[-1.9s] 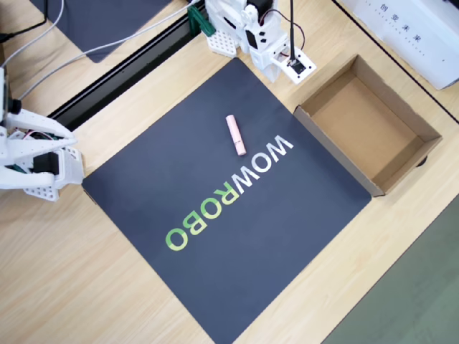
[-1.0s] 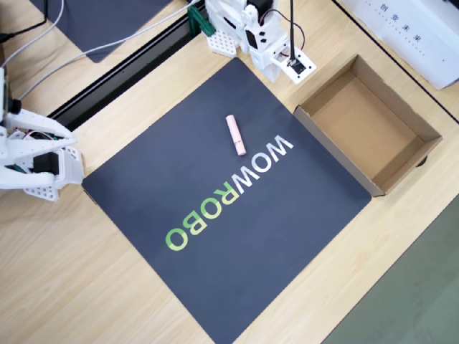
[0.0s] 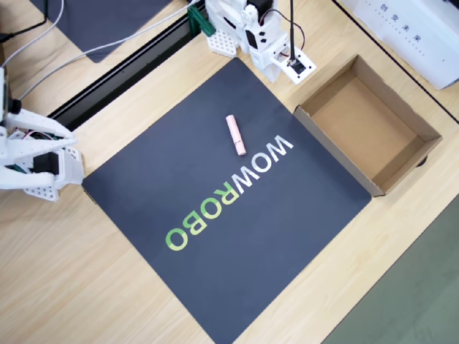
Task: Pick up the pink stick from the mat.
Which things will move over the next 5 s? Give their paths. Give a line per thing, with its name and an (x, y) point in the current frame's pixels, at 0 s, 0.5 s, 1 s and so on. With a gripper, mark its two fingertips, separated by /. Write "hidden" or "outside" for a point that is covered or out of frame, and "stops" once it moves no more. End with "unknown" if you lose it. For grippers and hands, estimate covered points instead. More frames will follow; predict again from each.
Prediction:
gripper: (273, 80)/(273, 80) (273, 80)/(273, 80) (273, 80)/(273, 80) (273, 80)/(273, 80) (283, 79)/(283, 79) (291, 73)/(291, 73) (280, 87)/(280, 87) (249, 101)/(249, 101) (227, 110)/(227, 110) (227, 125)/(244, 124) (228, 135)/(246, 133)

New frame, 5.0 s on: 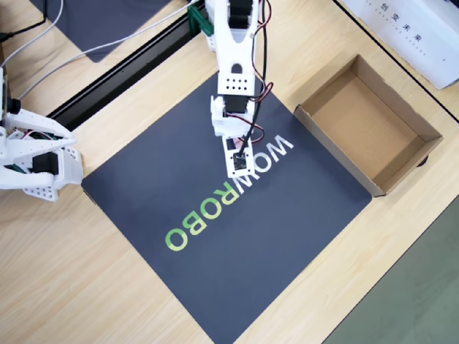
pink stick: (236, 135) (234, 135) (274, 131) (315, 126) (345, 119) (359, 119) (353, 128) (345, 134) (336, 141) (333, 143) (333, 143)
gripper: (228, 135)/(246, 133) (229, 136)/(235, 135) (245, 150)/(252, 149) (294, 141)/(301, 138) (340, 122)/(346, 119) (357, 121)/(363, 118) (355, 122)/(380, 107) (351, 119)/(356, 116) (362, 109)/(362, 109) (354, 92)/(354, 92) (334, 74)/(334, 74)

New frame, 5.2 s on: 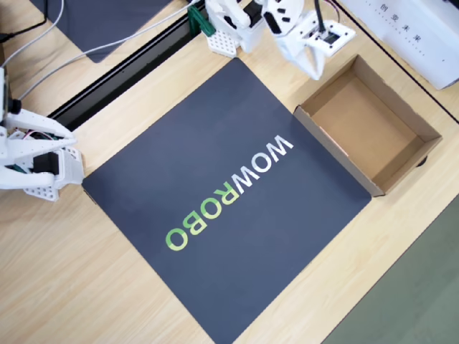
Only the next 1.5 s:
gripper: (320, 78)/(320, 78) (295, 87)/(295, 87) (281, 83)/(281, 83) (273, 78)/(273, 78)

